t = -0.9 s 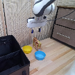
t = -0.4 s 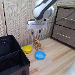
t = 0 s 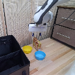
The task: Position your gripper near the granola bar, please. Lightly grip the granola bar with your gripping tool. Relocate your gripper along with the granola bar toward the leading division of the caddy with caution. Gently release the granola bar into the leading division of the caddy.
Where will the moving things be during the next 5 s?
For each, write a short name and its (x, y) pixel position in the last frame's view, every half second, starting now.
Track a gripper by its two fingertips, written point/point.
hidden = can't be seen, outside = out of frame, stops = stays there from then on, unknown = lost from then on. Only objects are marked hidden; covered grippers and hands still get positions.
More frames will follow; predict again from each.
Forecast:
yellow granola bar box: (37, 44) (37, 44) (37, 44) (37, 44) (38, 40) (40, 33) (41, 27) (41, 23) (41, 21) (40, 20) (35, 22)
gripper: (40, 35)/(34, 35) (40, 39)/(34, 39) (40, 42)/(34, 42) (39, 43)/(35, 43) (38, 42)/(37, 42) (39, 35)/(38, 35) (41, 26)/(39, 26) (42, 19)/(41, 20) (44, 17)/(42, 17) (42, 19)/(40, 19) (37, 22)/(35, 22)

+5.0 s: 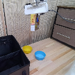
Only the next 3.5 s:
yellow granola bar box: (35, 22) (27, 24) (20, 29) (13, 35) (10, 43) (8, 51) (10, 59) (11, 63)
gripper: (37, 22)/(35, 22) (30, 23)/(28, 23) (23, 25)/(21, 25) (17, 30)/(15, 30) (13, 38)/(11, 38) (10, 46)/(8, 46) (12, 55)/(11, 54) unknown

